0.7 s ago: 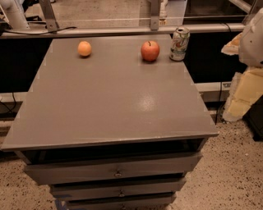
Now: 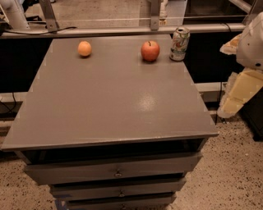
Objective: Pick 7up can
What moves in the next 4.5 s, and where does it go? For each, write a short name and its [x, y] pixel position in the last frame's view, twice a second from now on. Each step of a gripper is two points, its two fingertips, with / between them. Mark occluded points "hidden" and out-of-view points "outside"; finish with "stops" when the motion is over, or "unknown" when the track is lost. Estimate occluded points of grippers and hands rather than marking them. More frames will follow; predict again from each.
7up can: [180, 44] [180, 44] [180, 44] [180, 44] [180, 44] [180, 44] [180, 44] [180, 44] [182, 43] [185, 42]
robot gripper: [220, 114]/[221, 50] [212, 98]/[224, 45] [203, 82]/[226, 41] [191, 70]/[216, 37] [179, 59]/[206, 33] [174, 55]/[202, 34] [170, 51]/[194, 34] [169, 48]/[184, 36] [172, 46]/[182, 36] [175, 45]/[185, 36]

